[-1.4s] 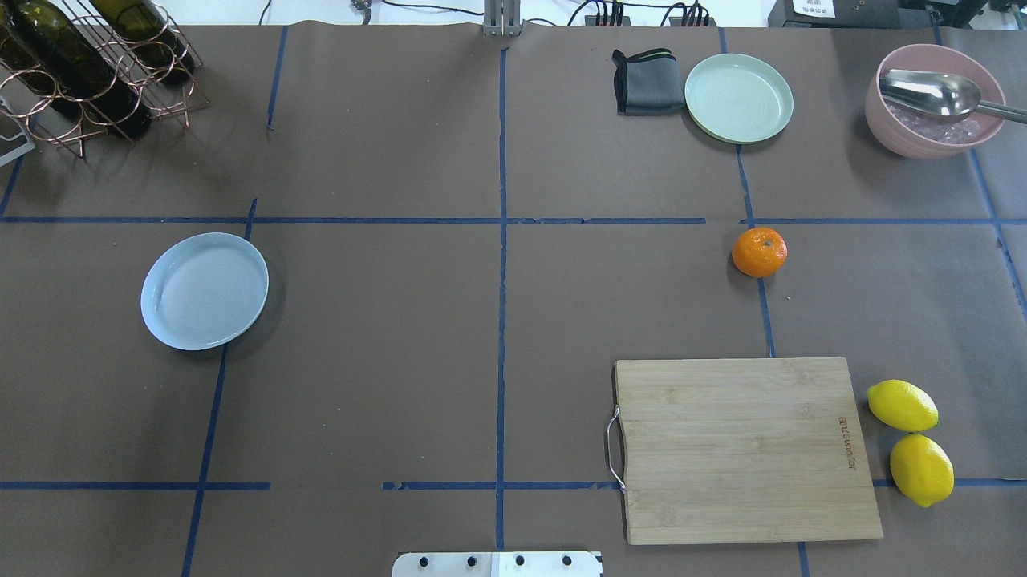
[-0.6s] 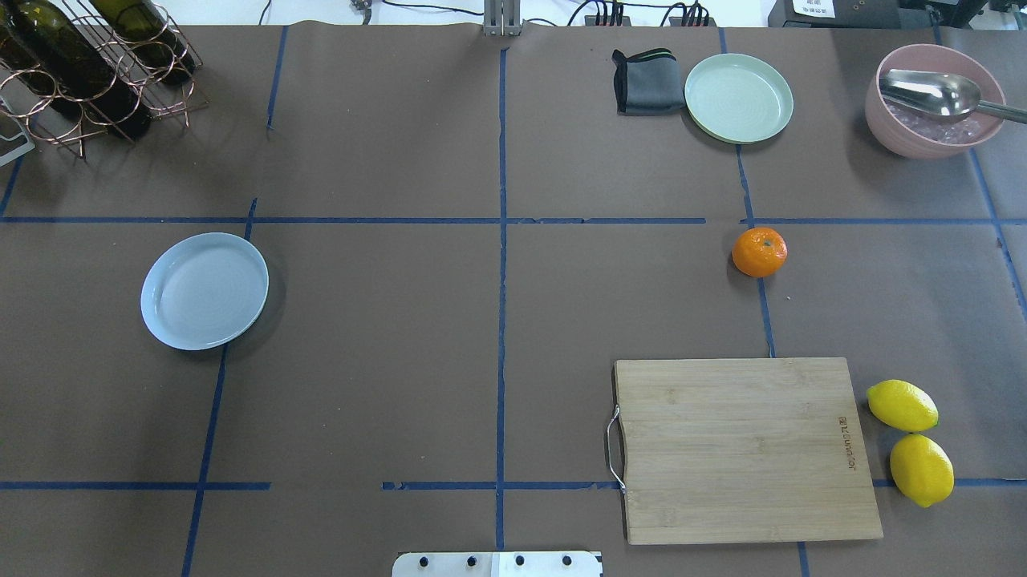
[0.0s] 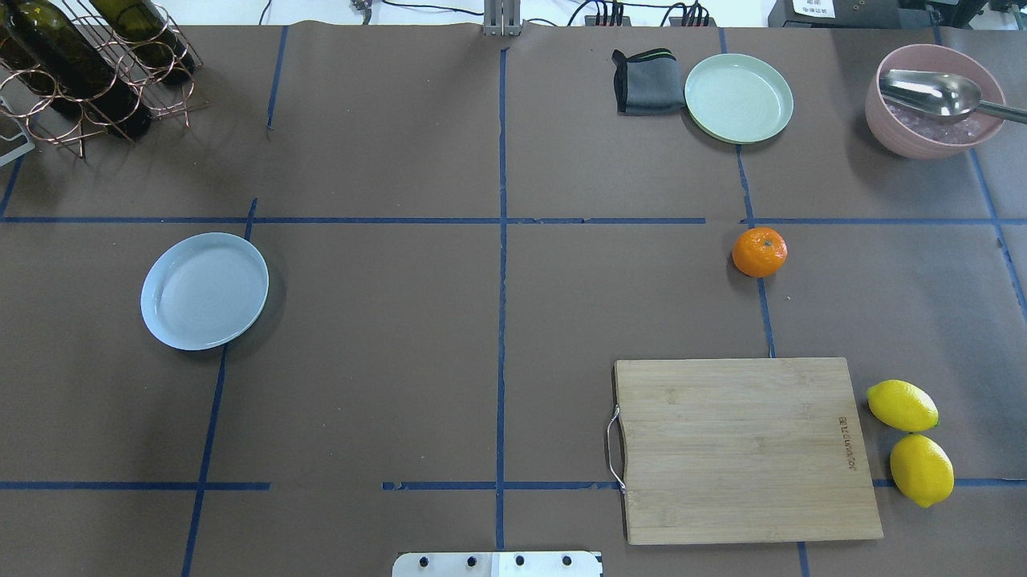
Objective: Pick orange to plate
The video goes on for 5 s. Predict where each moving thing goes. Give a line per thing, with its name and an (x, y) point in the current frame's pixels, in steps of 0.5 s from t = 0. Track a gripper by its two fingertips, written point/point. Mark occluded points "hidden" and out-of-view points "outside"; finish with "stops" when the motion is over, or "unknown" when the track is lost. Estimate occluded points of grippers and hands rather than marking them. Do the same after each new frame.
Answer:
light blue plate: (205, 290) (205, 290) (205, 290) (205, 290) (205, 290) (212, 290) (264, 269) (323, 242) (441, 247) (498, 278) (504, 284)
robot's left gripper: outside outside outside/(34, 242) (69, 260)/(118, 274) (133, 284)/(176, 286) (166, 284)/(172, 285) (190, 275)/(192, 275) (304, 231)/(305, 231) (422, 263)/(423, 263) (439, 283)/(442, 283) (414, 274)/(456, 268)

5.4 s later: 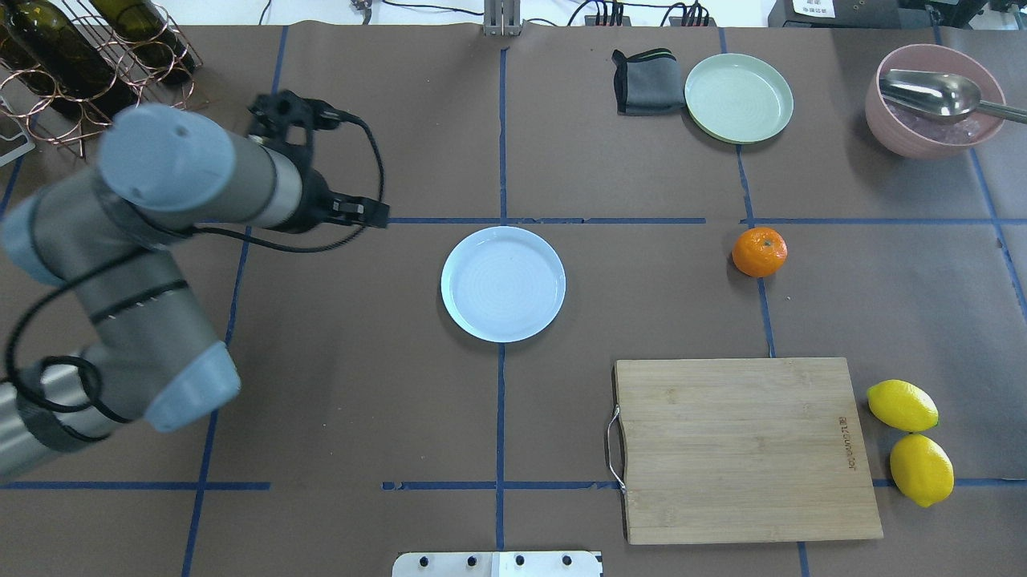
orange: (759, 252) (759, 252) (759, 252) (759, 252) (759, 252) (759, 252) (759, 252) (758, 251) (758, 250) (695, 235) (579, 234)
robot's left gripper: (318, 214)/(377, 222) (55, 115)/(111, 146) outside outside outside outside stops
robot's right gripper: outside (980, 183)/outside (894, 160)/(942, 139) (864, 163)/(914, 142) (825, 201)/(878, 181) (756, 244)/(810, 227) (742, 261)/(795, 242) (737, 262)/(789, 243) (732, 261)/(778, 244) (671, 237)/(714, 226) (550, 237)/(596, 231)

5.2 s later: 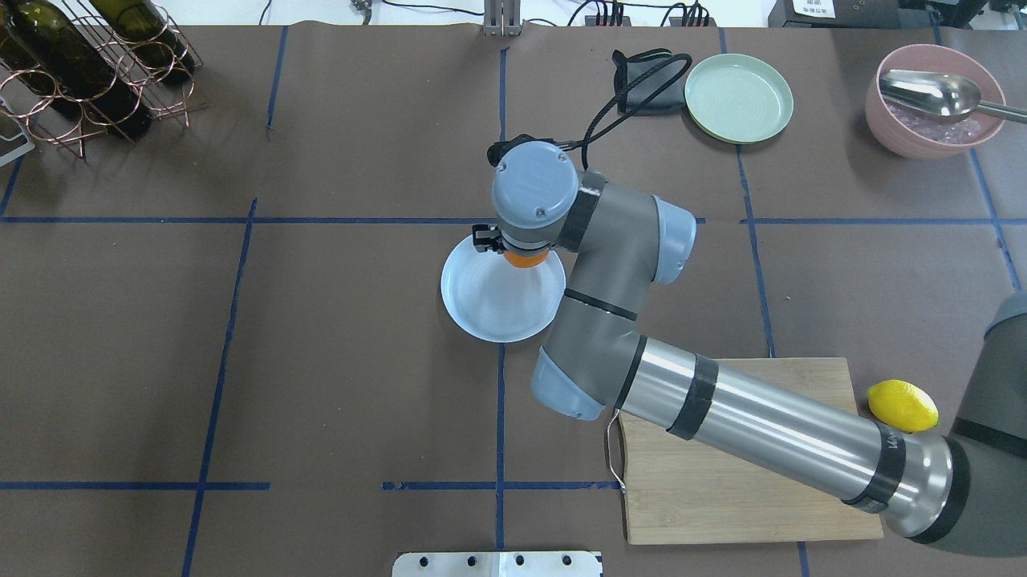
orange: (525, 242) (513, 267) stops
robot's right gripper: (507, 246)/(553, 242) (492, 273)/(537, 269) (485, 280)/(534, 277) (480, 250)/(539, 247) (603, 158)/(665, 148) (855, 115)/(910, 88) outside outside outside stops

